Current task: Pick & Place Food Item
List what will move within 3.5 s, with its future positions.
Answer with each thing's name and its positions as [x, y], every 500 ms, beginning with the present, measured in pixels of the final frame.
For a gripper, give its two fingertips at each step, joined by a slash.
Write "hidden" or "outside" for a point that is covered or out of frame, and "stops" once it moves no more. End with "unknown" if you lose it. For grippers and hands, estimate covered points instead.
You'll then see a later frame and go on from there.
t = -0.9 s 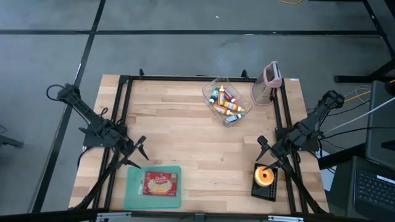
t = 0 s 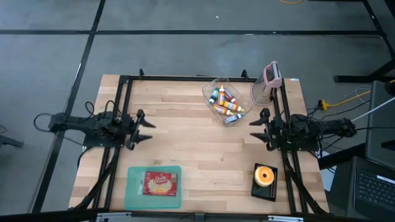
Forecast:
robot's left gripper: [156, 129]/[153, 138] [150, 96]/[154, 103] [130, 80]/[137, 83] [124, 78]/[132, 80] stops

